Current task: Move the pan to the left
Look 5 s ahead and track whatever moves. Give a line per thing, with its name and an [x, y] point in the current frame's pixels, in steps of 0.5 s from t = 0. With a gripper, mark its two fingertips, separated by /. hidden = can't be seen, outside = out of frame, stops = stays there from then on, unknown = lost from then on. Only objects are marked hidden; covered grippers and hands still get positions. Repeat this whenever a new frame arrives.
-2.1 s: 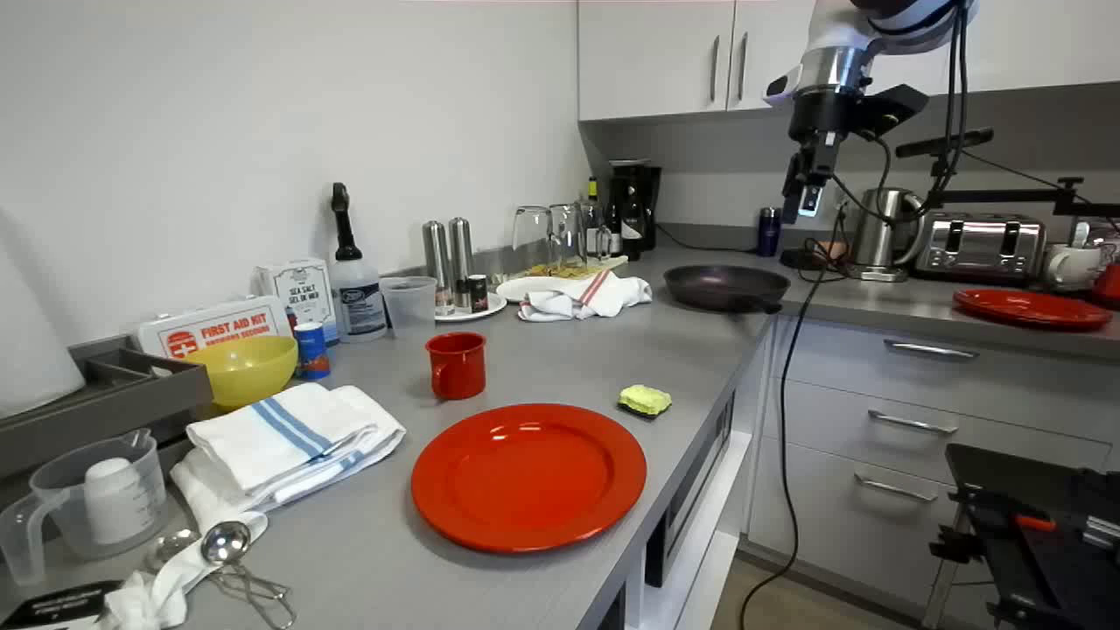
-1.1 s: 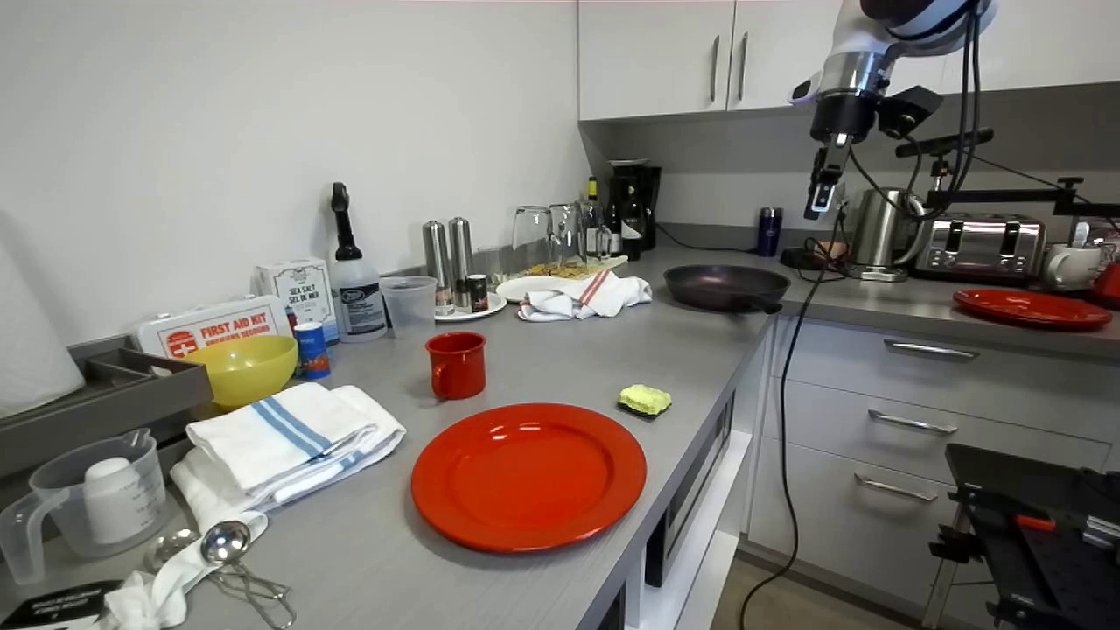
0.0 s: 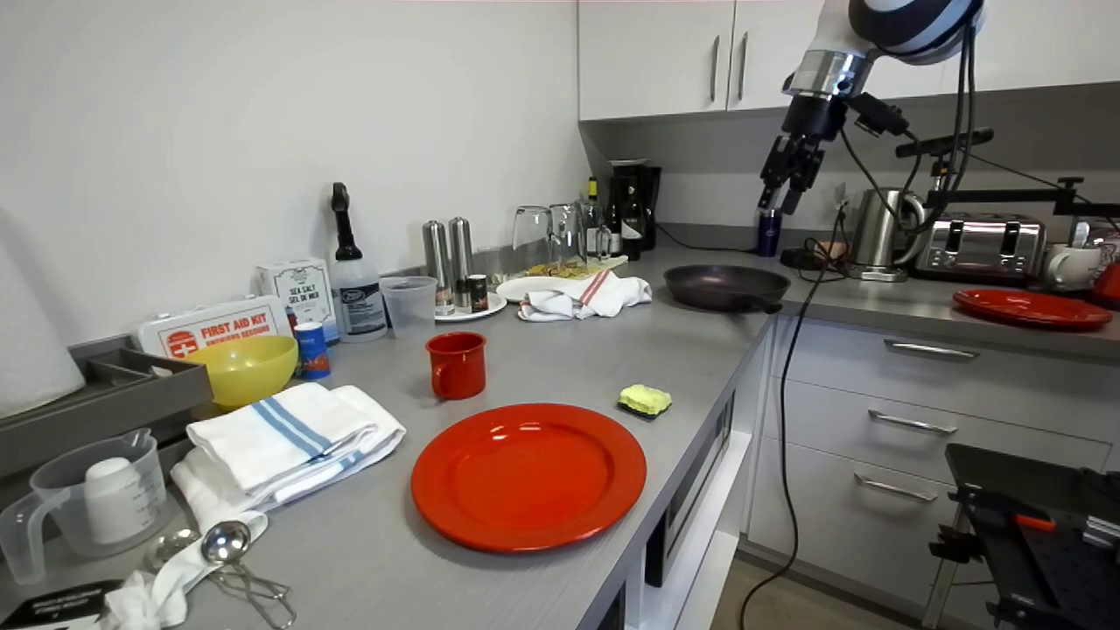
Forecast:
gripper: [785, 214]/[763, 214] [811, 234]/[778, 237] [820, 245]/[778, 244] [822, 248]/[776, 243] [816, 271]/[769, 267] [807, 278]/[762, 276] stops

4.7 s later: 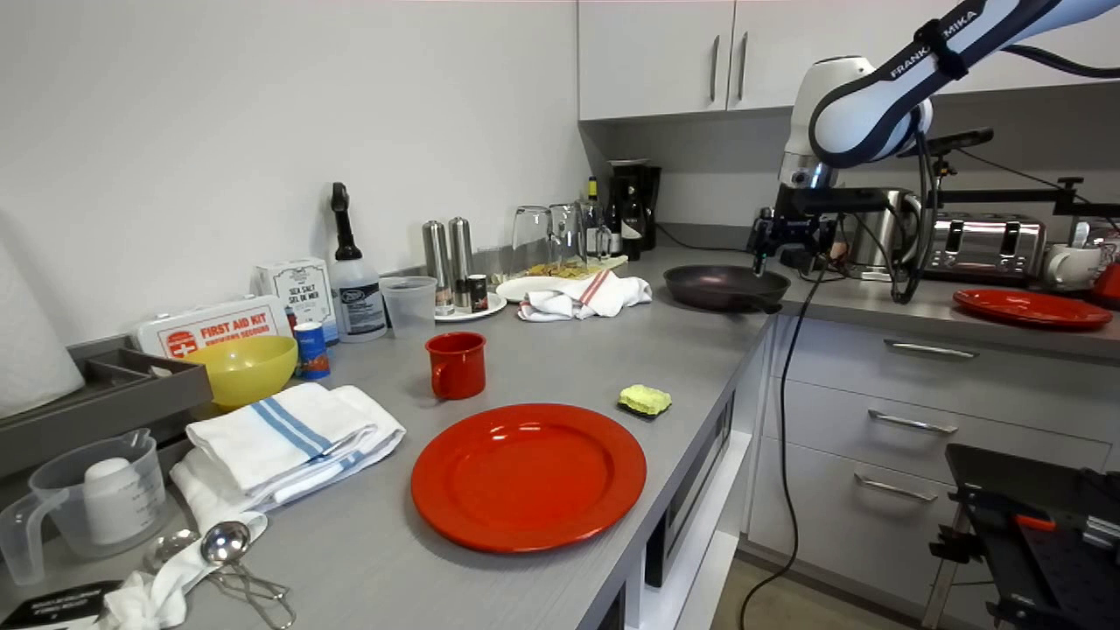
gripper: [803, 274]/[760, 276] [803, 279]/[760, 281] [795, 291]/[750, 291] [786, 292]/[742, 290] [774, 297]/[731, 294] [776, 299]/[735, 297] [762, 302]/[741, 301] [758, 302]/[740, 301] [754, 298]/[736, 296] [734, 259]/[717, 256] [736, 252]/[719, 249]

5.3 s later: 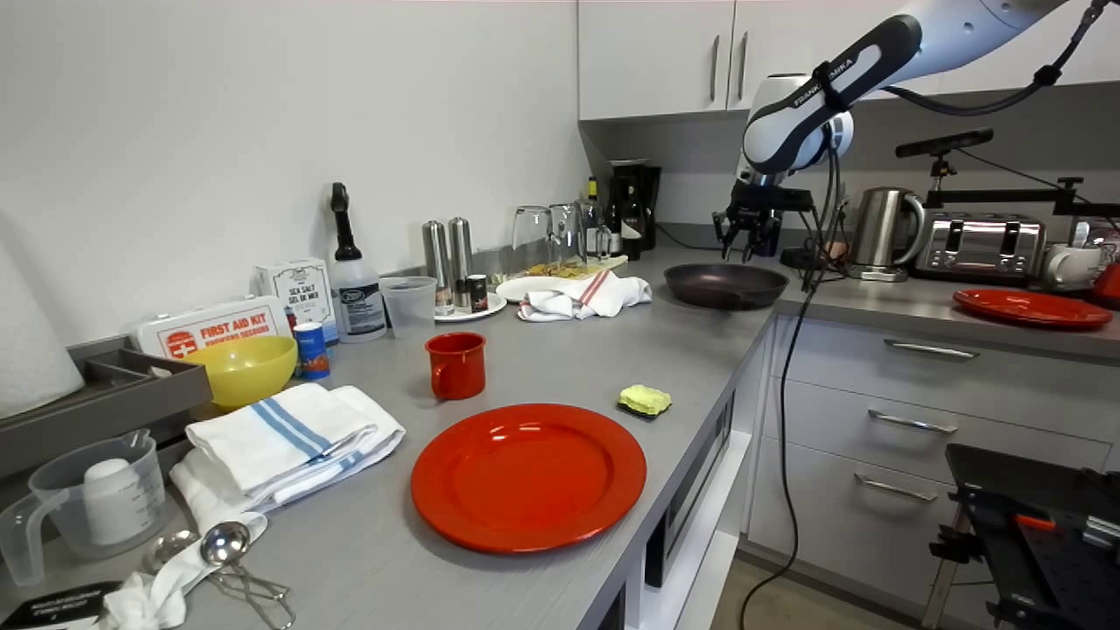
dark frying pan: [726, 287] [726, 287] [726, 287] [726, 287] [726, 287] [726, 287] [726, 287] [726, 287] [719, 282] [694, 273] [685, 265]
gripper: [744, 261]/[726, 260] [754, 271]/[737, 271] [767, 275]/[734, 275] [775, 288]/[732, 290] [768, 295]/[727, 295] [762, 301]/[721, 297] [749, 304]/[727, 302] [744, 304]/[729, 302] [739, 296]/[724, 294] [723, 266]/[709, 264] [719, 253]/[705, 251]

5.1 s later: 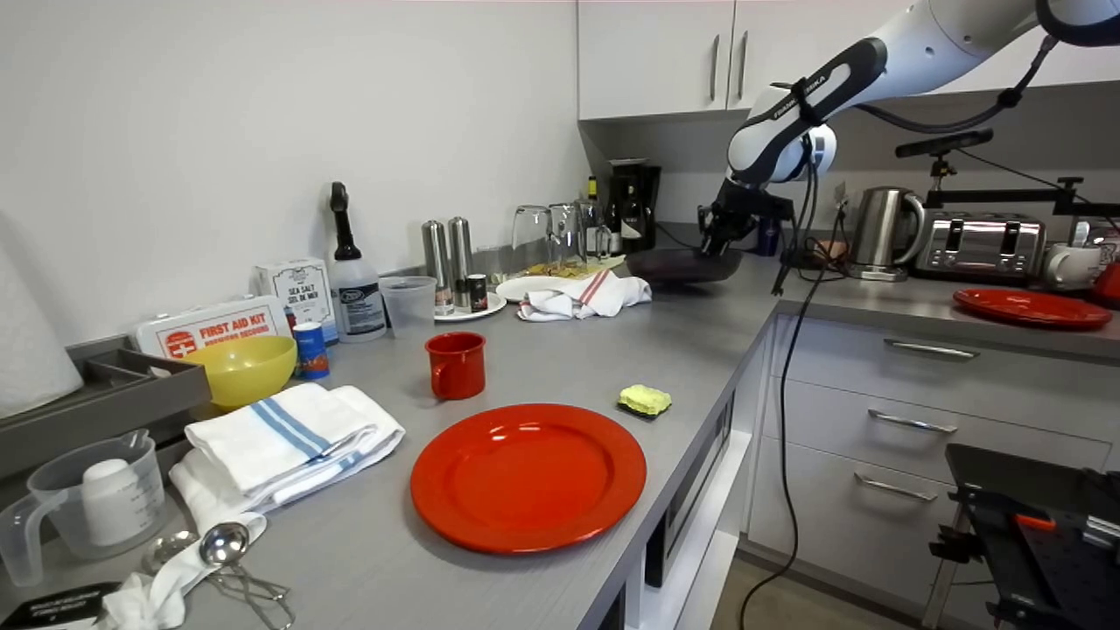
dark frying pan: [684, 264] [677, 250] [670, 236] [642, 221] [624, 221] [643, 236] [663, 246] [670, 272] [659, 276] [644, 265] [638, 271]
gripper: [719, 253]/[705, 251] [717, 251]/[704, 249] [716, 224]/[703, 221] [707, 210]/[695, 208] [702, 212]/[692, 210] [731, 221]/[724, 219] [764, 219]/[759, 215] [778, 238]/[776, 236] [763, 238]/[761, 236] [748, 238]/[745, 237] [745, 258]/[743, 257]

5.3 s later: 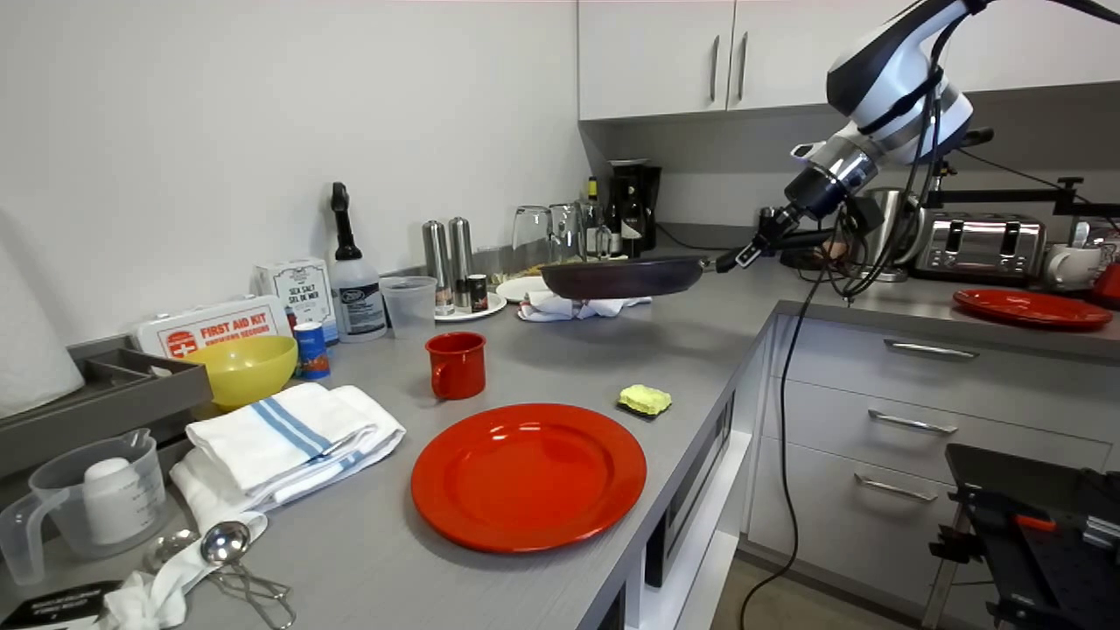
dark frying pan: [633, 275] [633, 291] [637, 314] [631, 328] [625, 338] [619, 341] stops
gripper: [741, 267]/[740, 266] [744, 285]/[744, 285] [745, 306]/[746, 306] [744, 321]/[746, 323] [735, 330]/[737, 332] [725, 335]/[727, 337] [723, 344]/[725, 346] [719, 337]/[723, 340] [720, 294]/[730, 301] [725, 256]/[738, 270] [747, 262]/[767, 281]

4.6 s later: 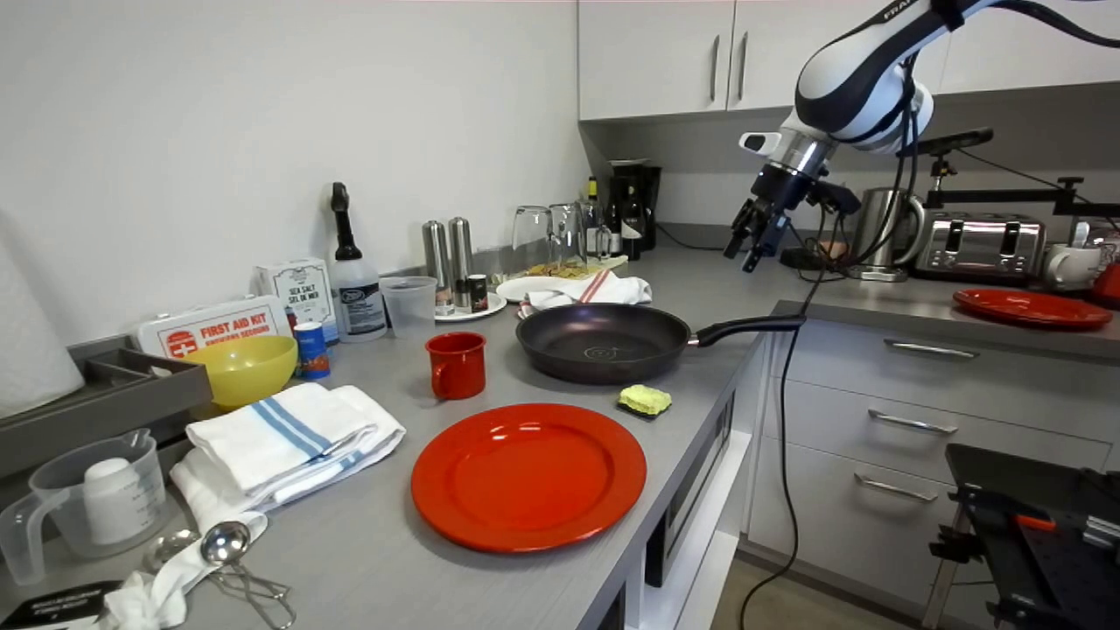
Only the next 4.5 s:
gripper: [729, 259]/[744, 275] [750, 261]/[771, 281] [751, 254]/[761, 272] [755, 250]/[750, 267] [772, 261]/[765, 277] [788, 265]/[783, 279] stops

